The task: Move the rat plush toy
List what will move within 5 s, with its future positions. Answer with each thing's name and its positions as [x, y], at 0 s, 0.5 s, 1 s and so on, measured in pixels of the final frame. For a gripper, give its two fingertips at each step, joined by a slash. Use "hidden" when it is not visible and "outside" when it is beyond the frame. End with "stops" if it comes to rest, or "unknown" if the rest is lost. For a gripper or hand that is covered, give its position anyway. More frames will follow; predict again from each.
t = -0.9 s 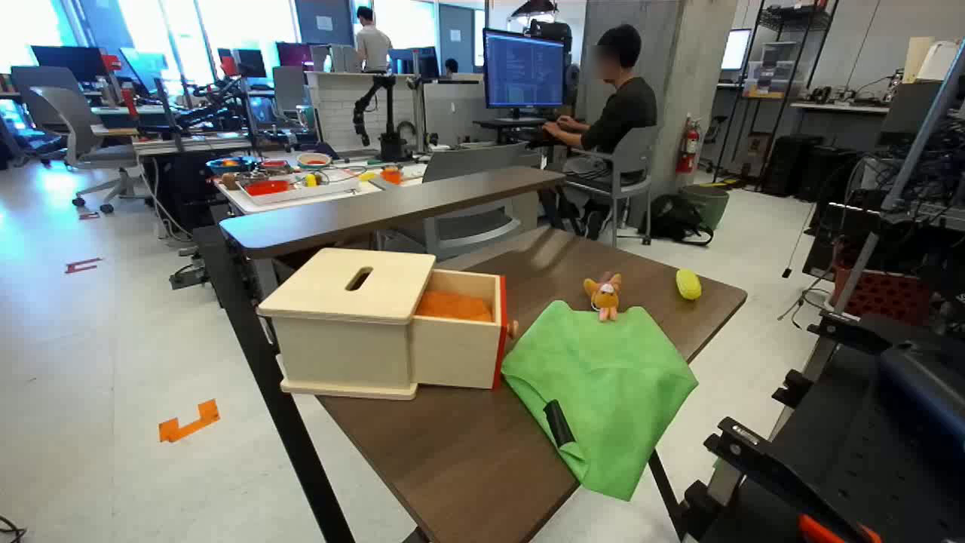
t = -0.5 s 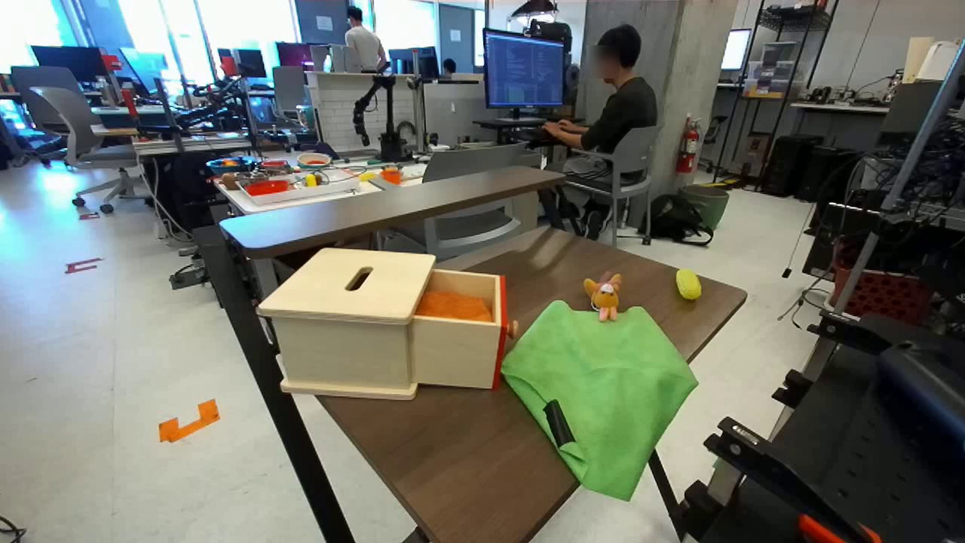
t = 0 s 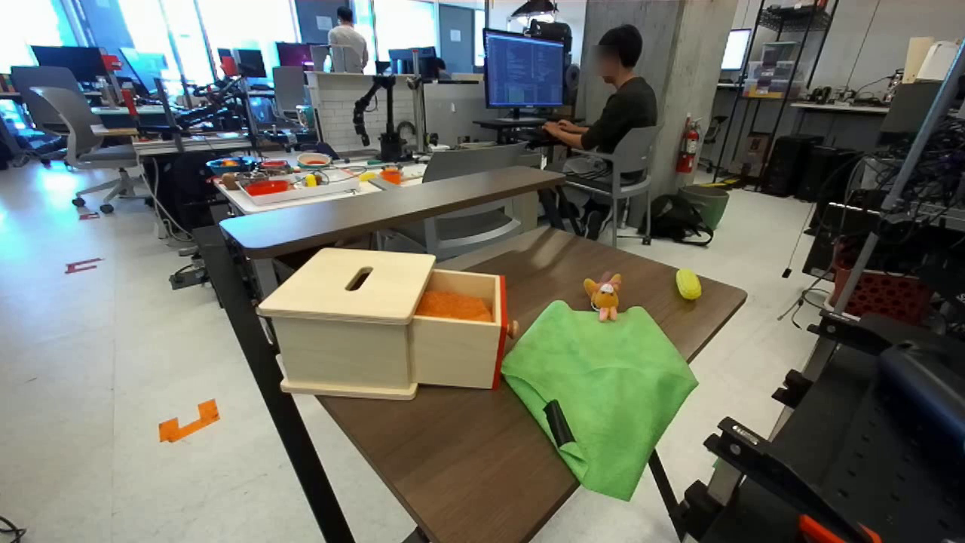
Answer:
orange and pink rat plush toy: [605, 297] [605, 297] [605, 297] [605, 297] [605, 297] [605, 297] [605, 297] [598, 283] [591, 269] [586, 257] [585, 251]
black robot gripper: outside outside outside [704, 78]/[749, 86] [664, 145]/[712, 148] [622, 216]/[672, 214] [579, 287]/[632, 281] [580, 275]/[618, 270] [580, 264]/[603, 260] [580, 254]/[594, 252] [579, 248]/[593, 246]

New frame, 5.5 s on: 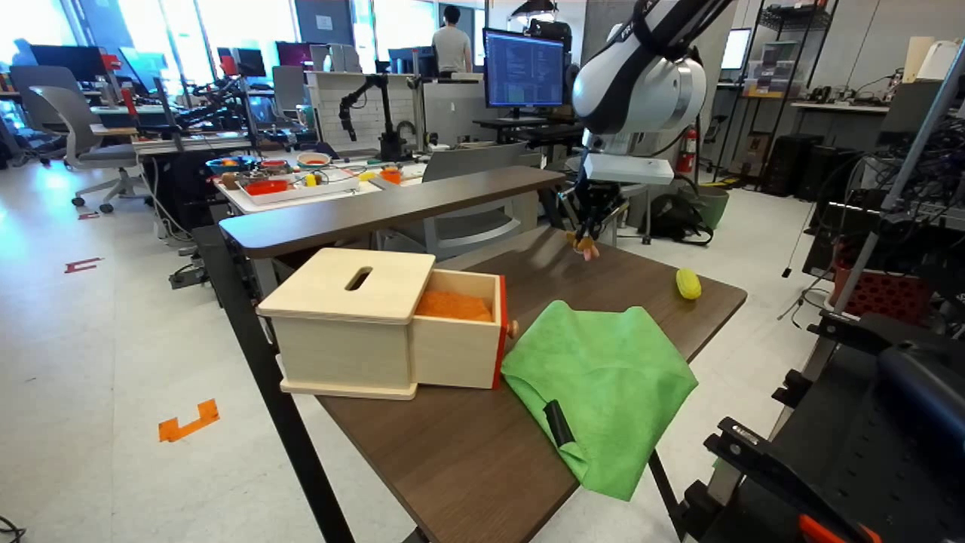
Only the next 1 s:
black robot gripper: [577, 241]/[593, 240] [566, 246]/[587, 245] [558, 233]/[592, 234]

